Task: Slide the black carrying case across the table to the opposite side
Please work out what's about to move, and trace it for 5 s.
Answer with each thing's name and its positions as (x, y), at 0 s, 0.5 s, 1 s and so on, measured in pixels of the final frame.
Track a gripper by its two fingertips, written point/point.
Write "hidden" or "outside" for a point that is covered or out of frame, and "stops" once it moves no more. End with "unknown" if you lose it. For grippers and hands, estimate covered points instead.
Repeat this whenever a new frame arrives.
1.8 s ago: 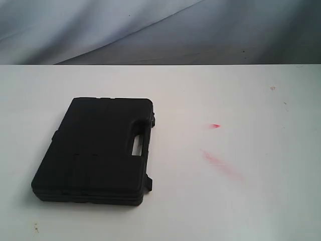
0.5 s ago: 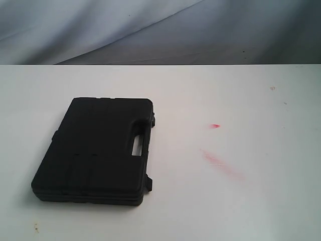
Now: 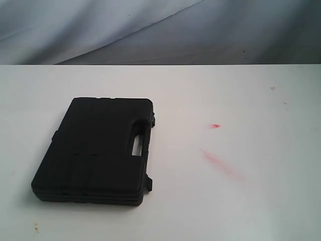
robot's left gripper: outside outside outside outside outside outside outside (7, 126)/(7, 126) (106, 133)/(106, 133) (138, 124)/(138, 124) (140, 137)/(143, 137)

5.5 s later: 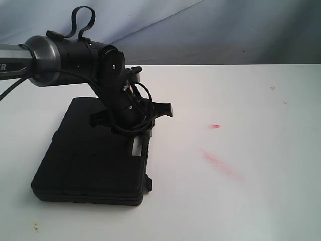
black carrying case: (95, 151) (95, 151) (95, 151) (111, 150) (129, 150) (144, 149) (148, 148) (150, 148) stops
robot's left gripper: (135, 137)/(153, 135) (140, 145)/(158, 143) (141, 151)/(156, 149) (152, 149)/(159, 149) (187, 146)/(195, 146) (190, 146)/(197, 145) (193, 144)/(200, 144) (195, 145)/(203, 144) (191, 128)/(205, 128) (197, 77)/(201, 79) (198, 63)/(198, 63)

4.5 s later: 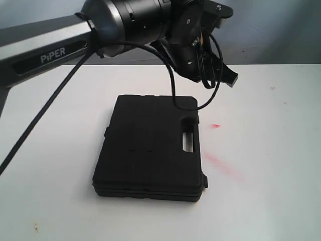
robot's left gripper: (197, 77)/(201, 79) (198, 63)/(198, 63) (140, 61)/(140, 61) (98, 43)/(98, 43) (22, 82)/(22, 82) outside outside outside outside stops

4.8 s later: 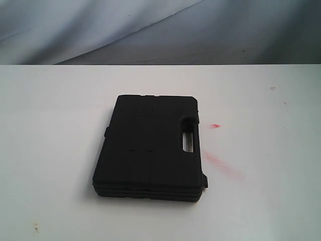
robot's right gripper: outside outside outside outside outside outside outside (306, 106)/(306, 106) (242, 140)/(242, 140) (191, 119)/(191, 119) (188, 122)/(188, 122)

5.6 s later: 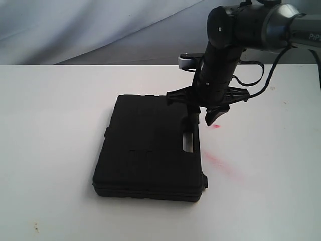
black carrying case: (151, 148) (151, 148) (151, 148) (152, 148) (159, 150) (169, 151) (191, 151) (216, 149) (233, 149) (239, 149) (244, 148)
robot's right gripper: (186, 126)/(204, 125) (185, 134)/(203, 133) (185, 145)/(201, 144) (187, 144)/(196, 144) (194, 145)/(202, 145) (200, 147)/(208, 146) (234, 143)/(242, 143) (255, 145)/(262, 145) (268, 145)/(275, 145) (274, 145)/(282, 145) (275, 145)/(282, 145)

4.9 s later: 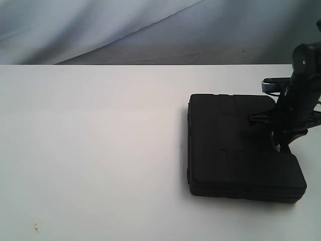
robot's right gripper: (274, 145)/(282, 145) (276, 145)/(283, 144) (276, 144)/(283, 144) (273, 140)/(284, 140) (279, 92)/(280, 92) (305, 29)/(305, 29) outside outside stops

